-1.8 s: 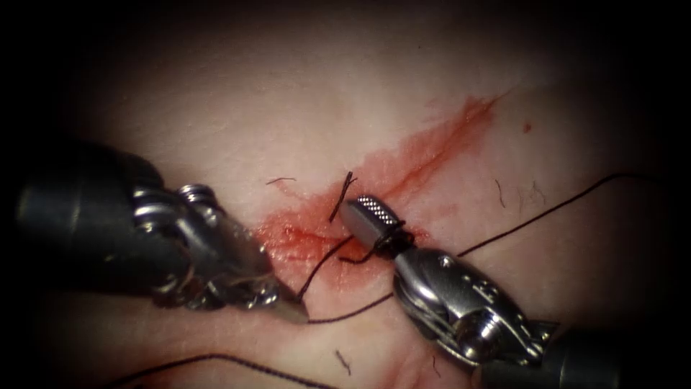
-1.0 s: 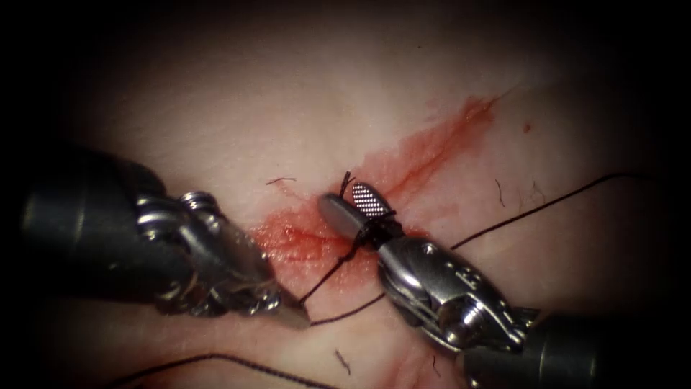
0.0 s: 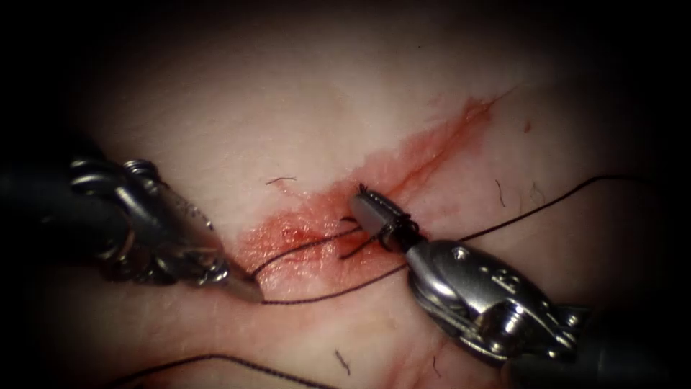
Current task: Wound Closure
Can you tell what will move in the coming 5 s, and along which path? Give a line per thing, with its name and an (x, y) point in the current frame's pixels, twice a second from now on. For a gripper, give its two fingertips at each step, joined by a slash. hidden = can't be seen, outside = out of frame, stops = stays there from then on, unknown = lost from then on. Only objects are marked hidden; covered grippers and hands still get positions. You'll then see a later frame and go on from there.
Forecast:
black suture thread: (387, 261) (378, 261) (367, 259) (357, 254) (359, 248) (361, 242) (360, 239) (356, 239) (353, 238) (349, 238) (343, 238)
left gripper: (260, 301)/(262, 296) (243, 291)/(245, 285) (208, 269)/(211, 262) (195, 220)/(198, 213) (254, 158)/(258, 152) (314, 97)/(318, 90) outside outside outside outside outside
right gripper: (354, 197)/(361, 189) (354, 217)/(359, 209) (364, 233)/(368, 226) (376, 247)/(379, 241) (370, 265)/(373, 258) (364, 283)/(366, 276) (357, 308)/(359, 301) (350, 338)/(352, 331) (343, 368)/(345, 360) (339, 376)/(342, 369) (339, 377)/(341, 370)

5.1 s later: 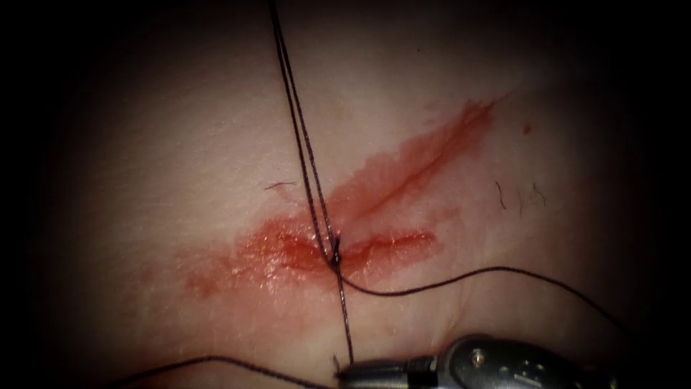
black suture thread: (342, 238) (340, 238) (337, 238) (335, 238) (332, 238) (330, 238) (329, 238) (328, 238) (338, 240) (340, 266) (345, 270)
left gripper: outside outside outside outside outside outside outside outside (244, 52)/(247, 44) (252, 237)/(254, 228) (285, 260)/(287, 251)
right gripper: (339, 377)/(341, 370) (338, 379)/(340, 372) (337, 381)/(339, 373) (337, 383)/(339, 376) (336, 383)/(338, 375) (337, 383)/(339, 376) (338, 385)/(340, 377) (339, 386)/(341, 378) outside (425, 313)/(428, 308) (356, 243)/(359, 235)

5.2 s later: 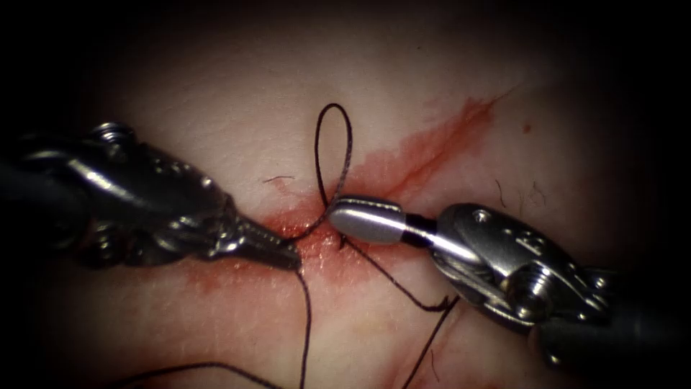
black suture thread: (347, 272) (357, 281) (356, 283) (355, 286) (359, 292) (362, 298) (364, 300) (365, 300) (365, 300) (369, 299) (375, 298)
left gripper: (298, 269)/(300, 260) (322, 306)/(325, 298) (311, 288)/(315, 280) (308, 263)/(311, 256) (317, 254)/(320, 246) (326, 244)/(330, 236) (336, 249)/(340, 241) stops
right gripper: (328, 215)/(331, 205) (322, 172)/(324, 163) (312, 194)/(312, 186) (314, 230)/(314, 222) (327, 263)/(328, 254) (341, 296)/(342, 286) (355, 308)/(357, 298) (369, 313)/(370, 303) (374, 318)/(375, 306) (378, 313)/(379, 288) (385, 306)/(385, 273)

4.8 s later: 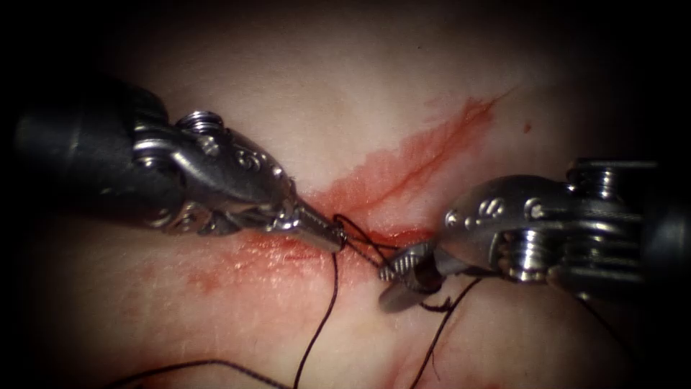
black suture thread: (373, 298) (378, 297) (380, 296) (379, 298) (375, 297) (375, 293) (374, 289) (374, 282) (375, 274) (383, 273) (379, 283)
left gripper: (341, 251)/(345, 243) (340, 251)/(344, 243) (342, 251)/(347, 243) (343, 251)/(347, 244) (343, 253)/(347, 245) (329, 265)/(332, 257) (309, 314)/(312, 307) outside outside outside outside
right gripper: (381, 309)/(381, 273) (391, 303)/(390, 271) (398, 293)/(397, 260) (394, 302)/(393, 267) (387, 302)/(385, 282) (387, 260)/(386, 252) (380, 208)/(379, 200) (367, 171)/(366, 164) (356, 140)/(354, 134) (344, 151)/(342, 145) (338, 171)/(336, 164)

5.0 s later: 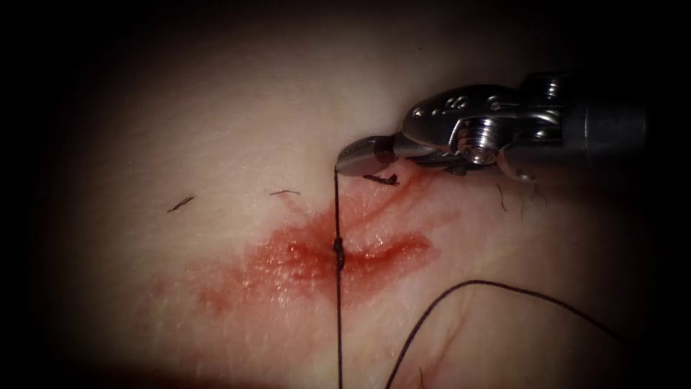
black suture thread: (379, 283) (404, 299) (396, 297) (345, 268) (333, 269) (331, 272) (329, 260) (320, 250) (333, 250) (340, 249) (340, 247)
right gripper: (338, 171)/(336, 164) (349, 125)/(350, 117) (366, 88)/(367, 79) (398, 185)/(397, 174) (379, 256)/(369, 193) (330, 280)/(322, 201) (300, 217)/(300, 205) (287, 204)/(287, 193) (309, 204)/(309, 193) (320, 202)/(320, 193) (340, 198)/(338, 159)

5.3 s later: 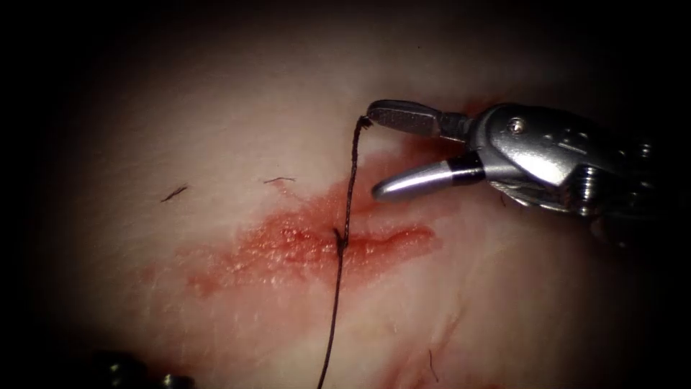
black suture thread: (342, 244) (345, 255) (344, 266) (344, 276) (345, 282) (346, 288) (348, 280) (354, 263) (358, 257) (362, 250) (364, 246)
left gripper: outside outside outside (238, 331)/(242, 323) (239, 357)/(244, 350) (256, 387)/(260, 383) (263, 370)/(268, 363) (301, 327)/(305, 321) (316, 331)/(320, 324) (331, 335)/(335, 328) (340, 337)/(343, 331)
right gripper: (374, 193)/(368, 110) (380, 216)/(380, 202) (328, 277)/(327, 264) (286, 327)/(285, 315) (286, 331)/(285, 318) (290, 324)/(289, 312) (290, 355)/(289, 342) (309, 324)/(307, 311) (326, 284)/(327, 274) (343, 245)/(348, 236) (353, 221)/(360, 214)

